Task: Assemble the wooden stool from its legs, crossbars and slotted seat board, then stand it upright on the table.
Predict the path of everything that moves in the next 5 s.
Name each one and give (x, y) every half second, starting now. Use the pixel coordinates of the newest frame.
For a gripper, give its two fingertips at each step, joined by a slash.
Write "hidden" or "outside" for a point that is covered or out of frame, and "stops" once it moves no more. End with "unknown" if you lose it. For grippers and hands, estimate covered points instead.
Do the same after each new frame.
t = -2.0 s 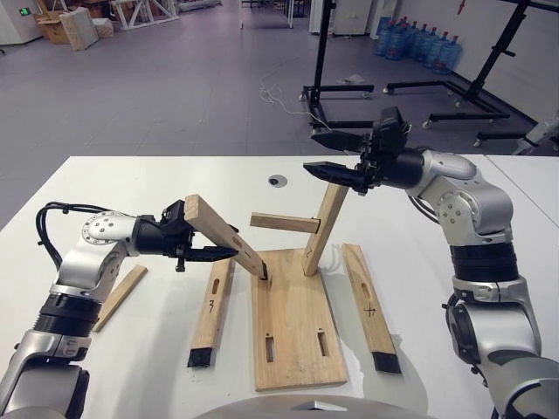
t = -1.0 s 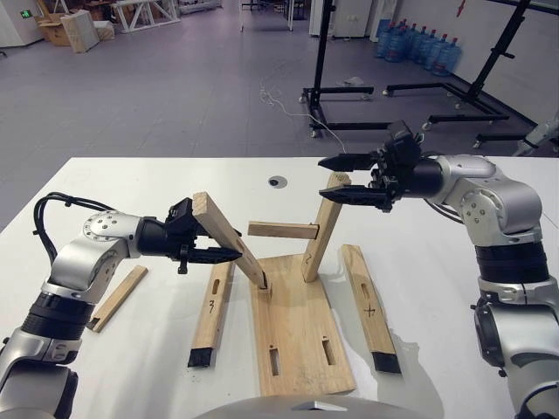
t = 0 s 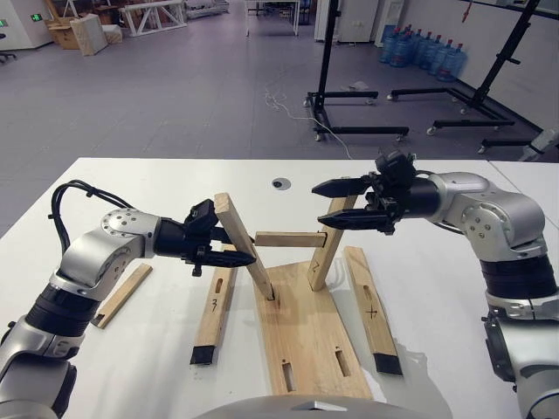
wooden leg marked 1: (245, 247) (244, 246) (244, 244) (246, 243) (253, 241) (256, 240) (261, 242) (264, 244) stops
wooden leg marked 2: (332, 237) (333, 235) (333, 237) (334, 238) (339, 239) (343, 241) (355, 244) stops
wooden crossbar: (290, 239) (289, 239) (289, 240) (291, 241) (295, 241) (297, 242) (306, 244) (308, 247) (309, 252) stops
left gripper: (256, 259)/(253, 240) (254, 256)/(252, 238) (254, 254)/(253, 236) (256, 252)/(255, 235) (262, 250)/(260, 232) (264, 250)/(262, 232) (270, 256)/(267, 237) (273, 259)/(271, 241) stops
right gripper: (317, 219)/(312, 190) (327, 178)/(323, 150) (324, 198)/(323, 168) (320, 208)/(320, 177) (318, 210)/(317, 178) (316, 188)/(320, 159) (255, 141)/(279, 93) (265, 218)/(276, 177) (267, 237)/(276, 200) (277, 226)/(288, 190) (288, 207)/(299, 172)

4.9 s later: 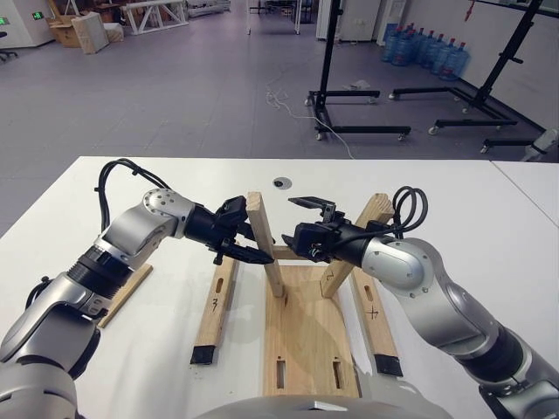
slotted wooden seat board: (307, 333) (306, 332) (306, 332) (302, 333) (290, 333) (283, 327) (282, 324) stops
wooden leg marked 1: (265, 245) (264, 244) (265, 243) (264, 242) (253, 241) (246, 237) (248, 233) (252, 230) stops
wooden leg marked 2: (355, 245) (355, 244) (355, 244) (354, 246) (341, 246) (332, 241) (333, 239) stops
wooden crossbar: (308, 253) (307, 252) (308, 251) (307, 251) (295, 251) (287, 246) (289, 242) (293, 240) stops
left gripper: (274, 260)/(274, 241) (273, 259)/(273, 240) (274, 258)/(274, 239) (273, 257)/(273, 238) (261, 256)/(264, 237) (255, 251)/(256, 233) (246, 261)/(247, 242) (237, 274)/(238, 253) (197, 281)/(186, 263) (158, 287)/(134, 274) (138, 294)/(111, 283)
right gripper: (281, 236)/(288, 199) (314, 92)/(342, 64) (386, 203)/(385, 191) (327, 234)/(322, 214) (312, 233)/(313, 208) (302, 226)/(305, 201) (314, 212)/(319, 189) (332, 196)/(339, 175) (345, 165)/(356, 151) (357, 133)/(374, 127) (359, 123)/(377, 119)

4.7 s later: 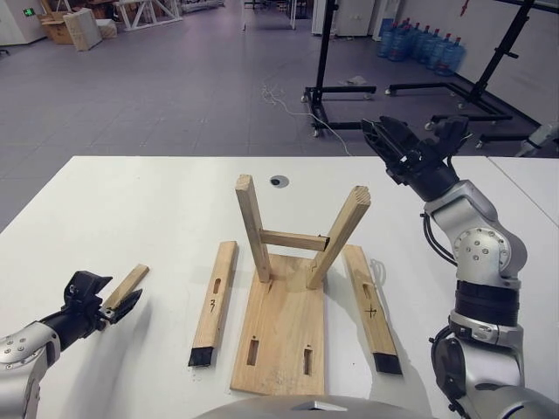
slotted wooden seat board: (282, 320) (282, 320) (282, 320) (281, 320) (281, 320) (281, 320) (279, 304) (277, 294) stops
wooden leg marked 1: (252, 230) (252, 230) (252, 230) (251, 230) (251, 230) (251, 229) (247, 216) (245, 209) stops
wooden leg marked 2: (337, 237) (337, 237) (336, 237) (335, 237) (335, 237) (335, 237) (326, 221) (321, 211) stops
wooden crossbar: (293, 240) (293, 240) (293, 240) (292, 240) (292, 240) (292, 240) (287, 225) (284, 216) stops
wooden crossbar: (121, 296) (120, 296) (120, 296) (142, 256) (182, 187) (246, 213) (251, 232) (259, 214) (264, 209) (264, 206) (310, 192)
left gripper: (142, 290)/(113, 278) (135, 297)/(110, 287) (128, 304)/(106, 296) (149, 267)/(130, 260) (189, 202)/(169, 195) (245, 237)/(229, 227) (249, 248)/(238, 237) (258, 228)/(247, 216) (263, 223)/(252, 210) (263, 220)/(251, 207) (246, 224)/(222, 208)
right gripper: (362, 120)/(381, 117) (357, 124)/(375, 120) (351, 128)/(369, 123) (368, 123)/(367, 113) (397, 113)/(365, 96) (313, 267)/(303, 248) (288, 248)/(289, 228) (274, 207)/(283, 198) (269, 187)/(279, 184) (268, 185)/(276, 182) (320, 168)/(330, 168)

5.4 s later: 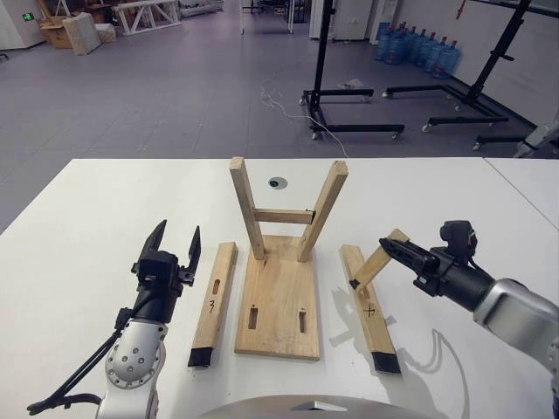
wooden crossbar: (378, 260) (383, 277) (387, 274) (396, 271) (390, 266) (384, 261) (381, 251) (388, 244) (378, 247) stops
wooden leg marked 4: (369, 307) (369, 306) (372, 304) (372, 304) (373, 298) (373, 292) (375, 283) (377, 278) stops
left gripper: (198, 225)/(166, 219) (199, 212)/(167, 202) (197, 211)/(165, 201) (199, 212)/(169, 201) (200, 211)/(170, 199) (201, 210)/(171, 198) (202, 209)/(172, 198) (197, 226)/(167, 219) (191, 228)/(160, 223) (192, 227)/(161, 222) (194, 227)/(164, 221)
right gripper: (379, 240)/(387, 237) (385, 258)/(393, 257) (390, 256)/(398, 255) (401, 253)/(409, 253) (391, 249)/(399, 249) (381, 244)/(389, 244) (377, 236)/(386, 236) (382, 223)/(401, 219) (380, 159)/(404, 155) (366, 172)/(389, 164) (361, 167)/(385, 160)

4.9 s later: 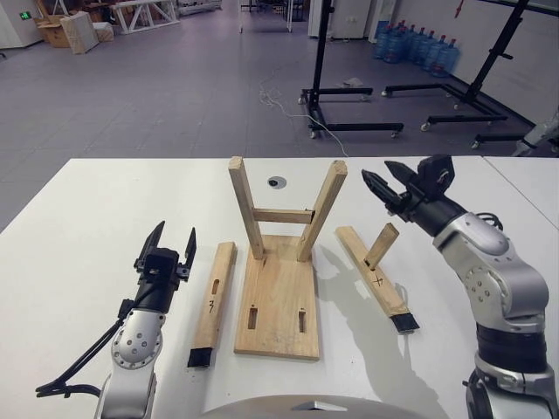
wooden crossbar: (381, 246) (379, 246) (378, 245) (379, 246) (376, 246) (371, 246) (367, 245) (405, 175) (470, 49) (413, 103) (356, 157)
wooden leg marked 4: (376, 278) (376, 278) (375, 277) (375, 277) (374, 277) (372, 277) (366, 275) (374, 202) (385, 70) (340, 127) (295, 184)
left gripper: (194, 227)/(164, 221) (195, 227)/(165, 220) (195, 228)/(167, 220) (190, 240)/(160, 235) (195, 255)/(164, 251) (202, 253)/(172, 248) (207, 243)/(179, 236) (210, 221)/(186, 215) (215, 188)/(197, 182) (226, 202)/(212, 191) (238, 216)/(227, 201)
right gripper: (362, 169)/(385, 161) (359, 159)/(382, 154) (357, 149)/(379, 147) (398, 168)/(422, 166) (397, 258)/(422, 250) (373, 299)/(399, 289) (359, 286)/(380, 278) (365, 215)/(386, 210) (375, 93)/(399, 94) (339, 152)/(358, 145) (304, 210)/(316, 196)

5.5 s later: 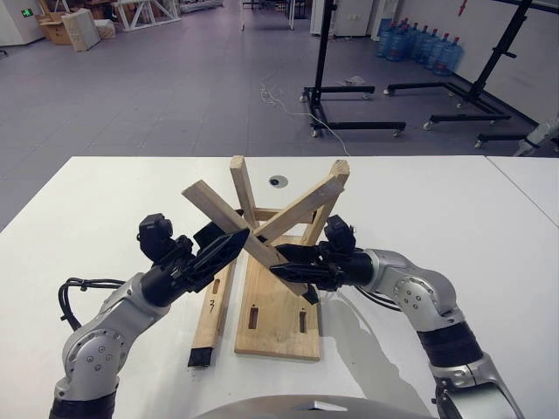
slotted wooden seat board: (279, 293) (279, 293) (279, 293) (279, 293) (279, 293) (279, 293) (280, 292) (281, 287) (282, 284) stops
wooden leg marked 2: (322, 210) (322, 210) (322, 210) (322, 210) (322, 210) (322, 210) (321, 209) (317, 204) (315, 201) stops
wooden crossbar: (299, 210) (300, 216) (286, 205) (265, 218) (264, 245) (274, 259) (281, 265) (286, 265) (290, 269) (295, 278) (299, 286)
wooden leg marked 4: (250, 242) (250, 247) (241, 241) (216, 246) (211, 257) (222, 263) (229, 266) (234, 266) (238, 270) (240, 278) (243, 287)
left gripper: (249, 230)/(242, 210) (246, 228)/(241, 215) (233, 222)/(230, 212) (213, 230)/(210, 217) (216, 245)/(213, 227) (229, 252)/(228, 233) (236, 258)/(237, 237) (242, 262)/(241, 240) (242, 270)/(236, 248) (237, 281)/(224, 262) (232, 292)/(213, 276)
right gripper: (269, 268)/(274, 247) (270, 274)/(274, 252) (273, 270)/(273, 248) (314, 239)/(315, 220) (339, 213)/(342, 197) (337, 207)/(341, 192) (333, 207)/(338, 193) (327, 213)/(332, 199) (330, 216)/(339, 205) (341, 214)/(357, 208) (351, 211)/(375, 210)

